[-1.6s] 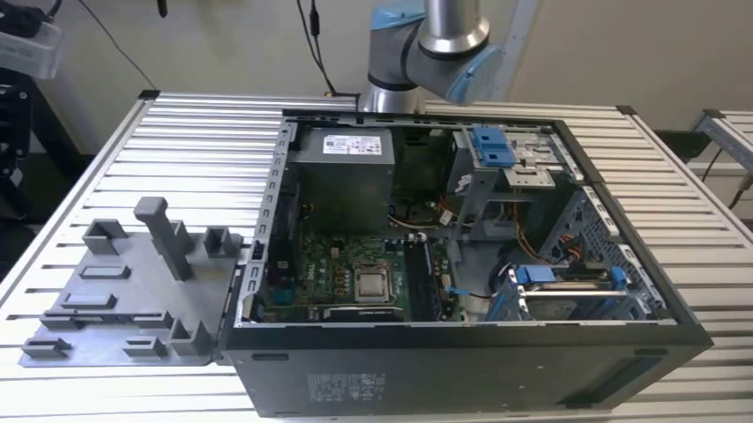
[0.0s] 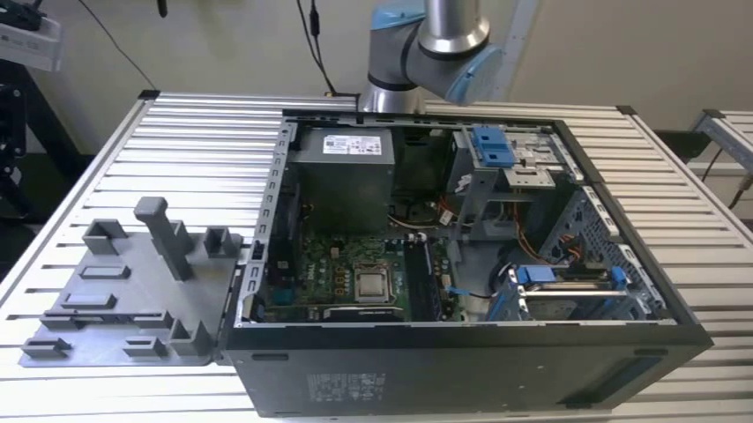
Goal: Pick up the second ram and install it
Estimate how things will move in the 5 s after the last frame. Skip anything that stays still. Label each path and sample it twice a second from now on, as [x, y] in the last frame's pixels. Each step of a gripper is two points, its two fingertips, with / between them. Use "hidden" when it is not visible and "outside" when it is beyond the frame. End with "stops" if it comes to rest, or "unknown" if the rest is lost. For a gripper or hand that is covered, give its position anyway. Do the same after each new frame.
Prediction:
gripper: [20, 213]/[19, 214] [20, 213]/[19, 214] [24, 209]/[15, 219] [27, 206]/[12, 222] [31, 201]/[7, 227] [33, 202]/[9, 229] [36, 206]/[13, 233] [39, 209]/[17, 236] [44, 214]/[23, 241] stops

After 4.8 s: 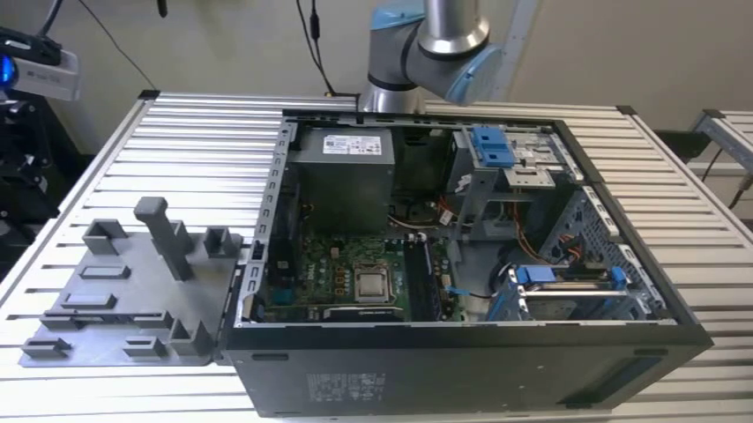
gripper: [46, 217]/[25, 243] [47, 218]/[26, 244] [48, 219]/[27, 246] [49, 221]/[29, 247] [51, 222]/[30, 249] [52, 225]/[32, 251] [53, 228]/[33, 255] [56, 232]/[36, 258] [59, 236]/[39, 262] [64, 241]/[44, 266] [69, 245]/[49, 271]

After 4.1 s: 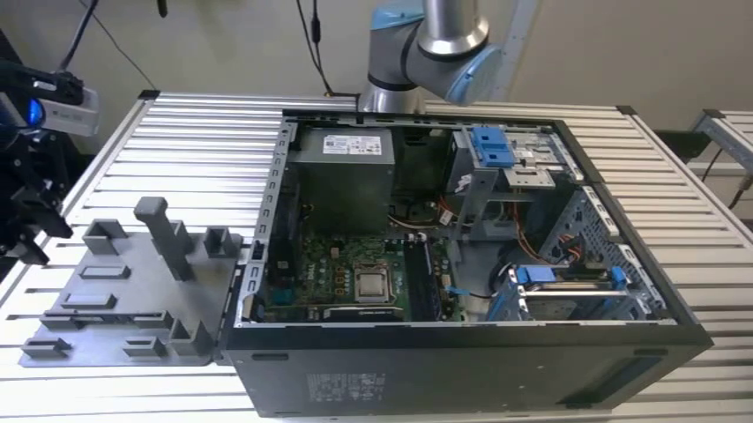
gripper: [60, 237]/[40, 263] [64, 242]/[45, 268] [70, 246]/[51, 271] [76, 249]/[57, 275] [79, 252]/[61, 277] [82, 255]/[64, 280] [84, 258]/[67, 283] [87, 261]/[71, 286] [90, 264]/[74, 289] stops

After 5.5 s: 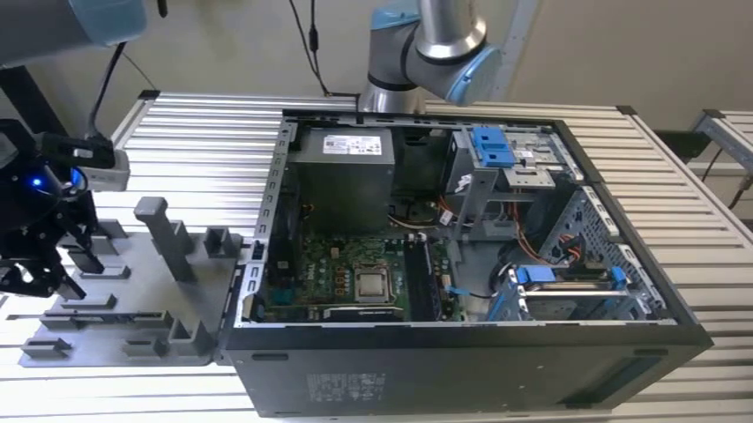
gripper: [93, 272]/[77, 297] [96, 276]/[81, 301] [98, 279]/[84, 304] [101, 283]/[87, 307] [103, 286]/[90, 310] [106, 289]/[93, 314] [108, 292]/[96, 316] [110, 296]/[97, 320] [110, 299]/[98, 324] stops

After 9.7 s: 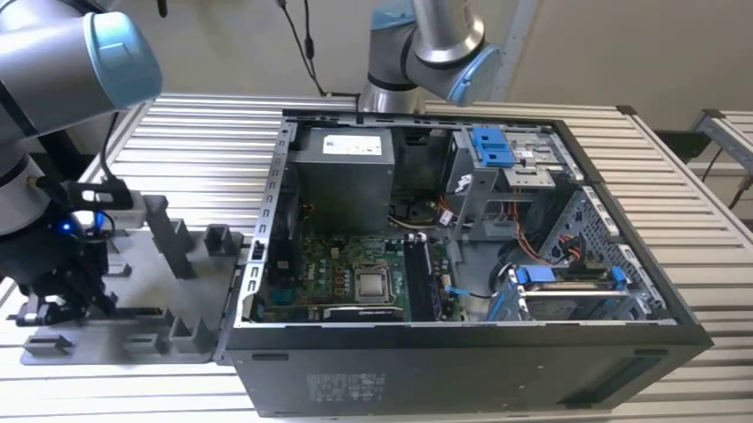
black RAM stick: [104, 314] [103, 313] [102, 312] [101, 311] [100, 309] [98, 307] [96, 304] stops
gripper: [104, 312]/[103, 315] [104, 311]/[102, 314] [103, 310]/[101, 313] [102, 310]/[101, 313] [100, 308]/[99, 311] [98, 305]/[96, 308] [96, 303]/[94, 306] stops

